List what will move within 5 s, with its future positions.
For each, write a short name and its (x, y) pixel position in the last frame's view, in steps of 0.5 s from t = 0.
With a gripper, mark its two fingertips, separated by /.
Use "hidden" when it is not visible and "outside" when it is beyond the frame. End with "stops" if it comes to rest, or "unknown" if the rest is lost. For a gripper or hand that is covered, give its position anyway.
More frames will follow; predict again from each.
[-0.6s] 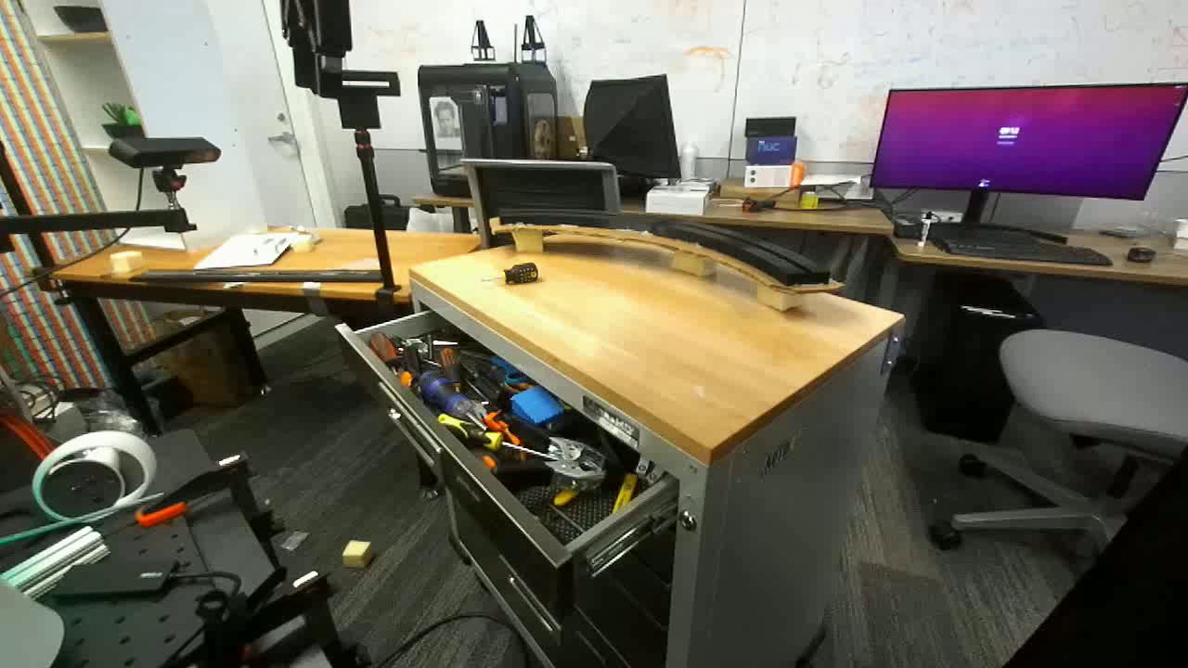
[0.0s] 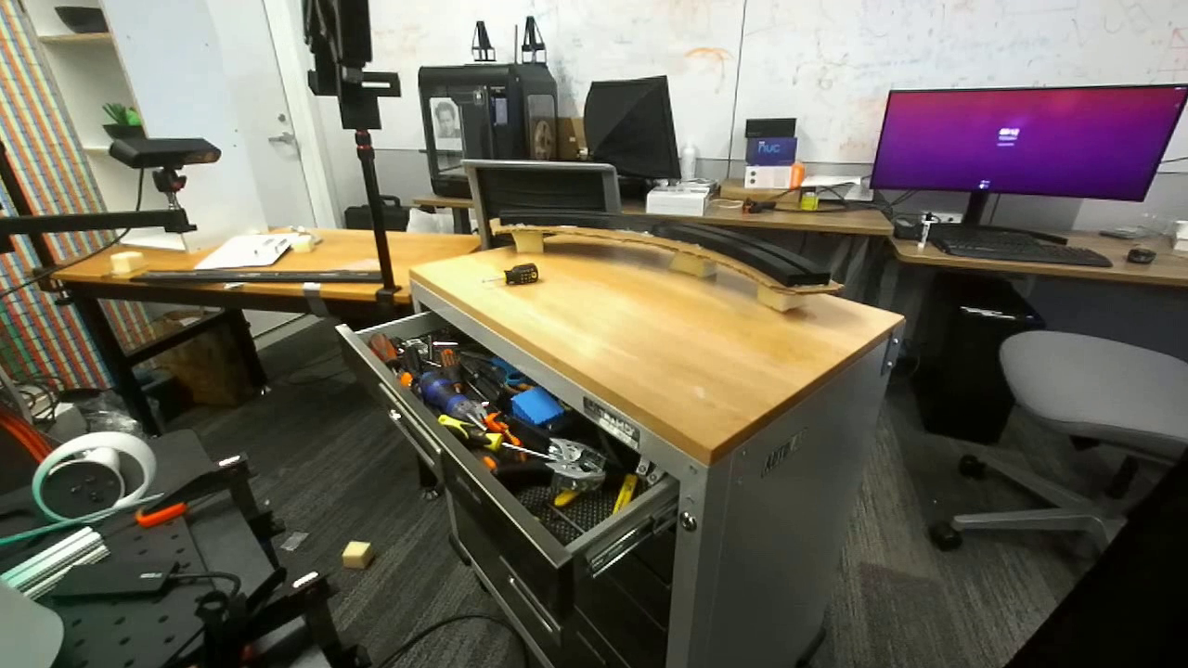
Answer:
stubby black screwdriver: (518, 275) (518, 275) (518, 275) (518, 275) (506, 276) (487, 278) (443, 277) (423, 309) (426, 343) stops
gripper: (354, 108)/(331, 96) (448, 191)/(423, 174) (497, 236)/(474, 220) (542, 260)/(522, 249) (531, 268)/(522, 263) (520, 270)/(514, 266) (446, 268)/(439, 265) (423, 273)/(408, 268) (423, 279)/(399, 271) (388, 315)/(377, 307) (332, 348)/(335, 333)

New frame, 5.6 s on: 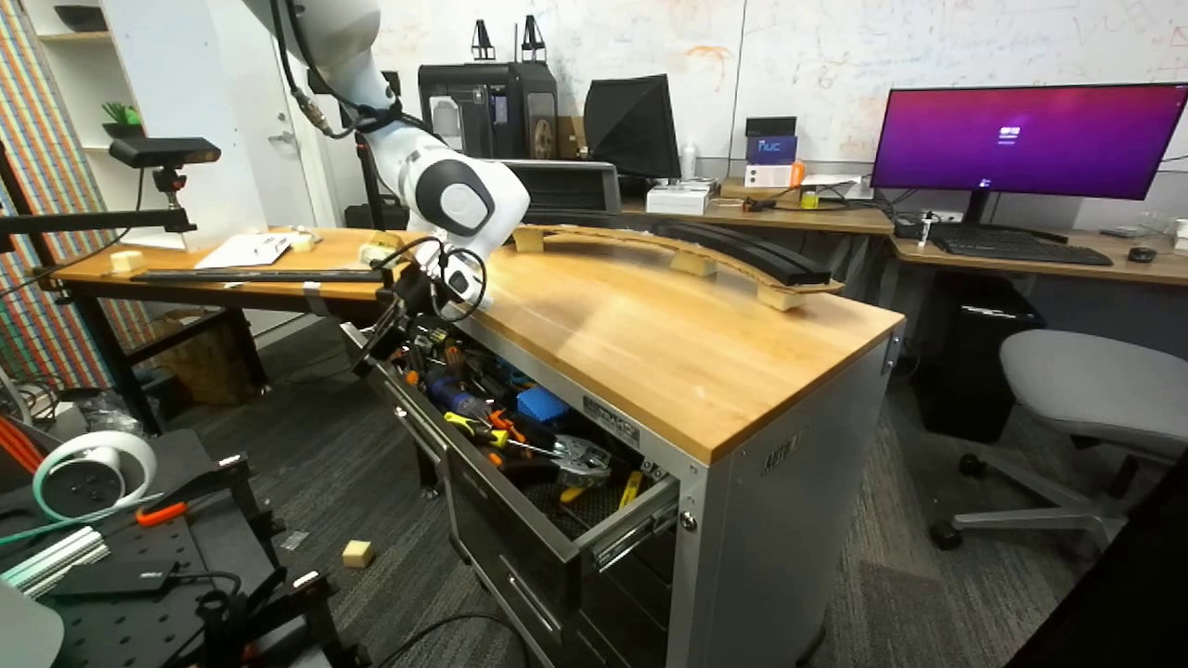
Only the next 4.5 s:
black metal tool drawer: (509, 432) (517, 425) (525, 419) (531, 413) (533, 411) stops
gripper: (359, 377)/(362, 365) (394, 372)/(394, 371) (445, 365)/(443, 365) (465, 360)/(463, 360) (465, 359)/(464, 359) (462, 358)/(461, 358) (465, 353)/(463, 352) (469, 353)/(468, 352) (473, 318)/(457, 310) (450, 194)/(416, 187)

